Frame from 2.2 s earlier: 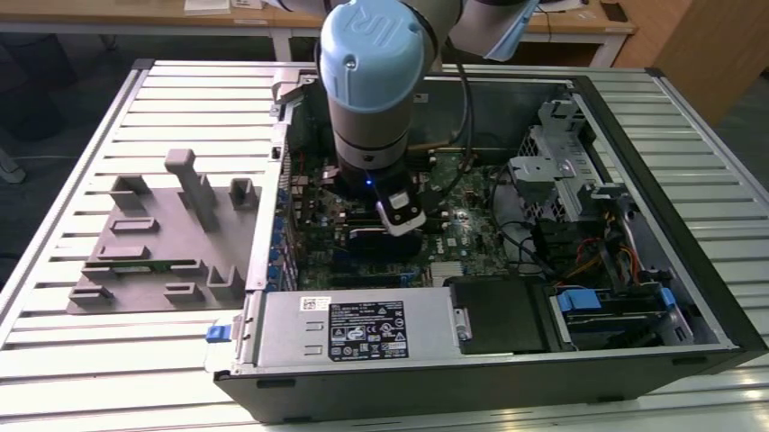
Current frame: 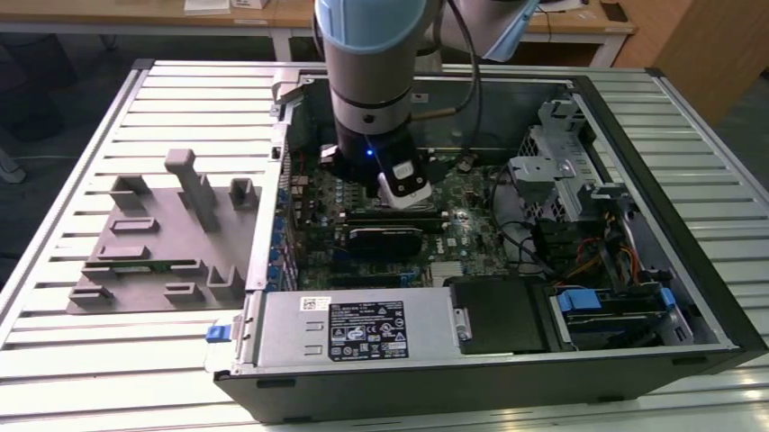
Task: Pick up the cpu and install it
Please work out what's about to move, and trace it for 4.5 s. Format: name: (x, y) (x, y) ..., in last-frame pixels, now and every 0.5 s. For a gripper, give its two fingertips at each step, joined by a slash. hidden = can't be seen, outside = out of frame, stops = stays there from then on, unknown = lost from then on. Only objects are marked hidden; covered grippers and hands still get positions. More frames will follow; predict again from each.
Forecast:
gripper: (373, 192)/(373, 192) (374, 188)/(373, 188) (375, 186)/(375, 186) (377, 187)/(377, 187) (382, 187)/(381, 187) (387, 187)/(387, 187) (394, 186)/(393, 186) (399, 185)/(399, 184) (402, 182)/(402, 182) (406, 181)/(406, 181)

